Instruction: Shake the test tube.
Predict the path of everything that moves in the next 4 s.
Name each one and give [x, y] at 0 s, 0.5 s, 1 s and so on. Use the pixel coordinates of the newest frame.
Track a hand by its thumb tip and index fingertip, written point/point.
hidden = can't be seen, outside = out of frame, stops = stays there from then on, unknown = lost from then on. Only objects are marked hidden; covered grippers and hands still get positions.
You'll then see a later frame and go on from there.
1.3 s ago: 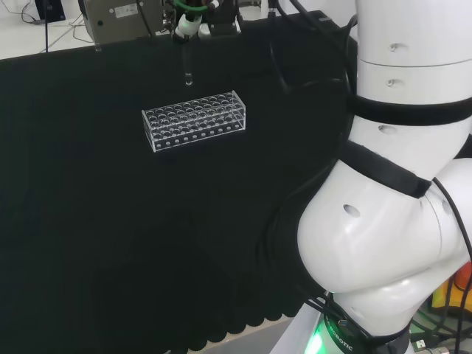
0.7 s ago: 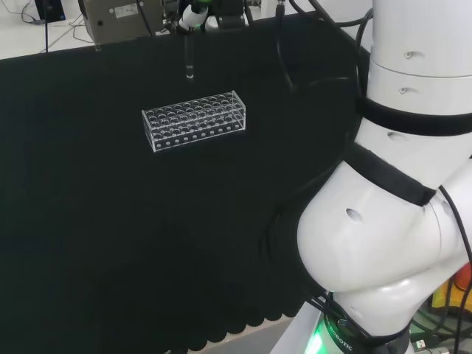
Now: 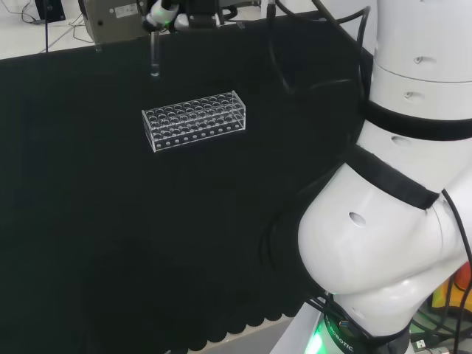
clear glass test tube: [155, 50] [150, 50] [197, 51] [211, 52] [190, 53] [168, 54] [201, 50] [234, 46] [254, 44]
white and black robot hand: [149, 27]/[159, 26] [144, 26]/[153, 25] [190, 29]/[200, 27] [204, 30]/[214, 28] [183, 31]/[193, 29] [162, 32]/[172, 30] [194, 28]/[204, 27] [226, 25]/[237, 23] [245, 23]/[256, 21]

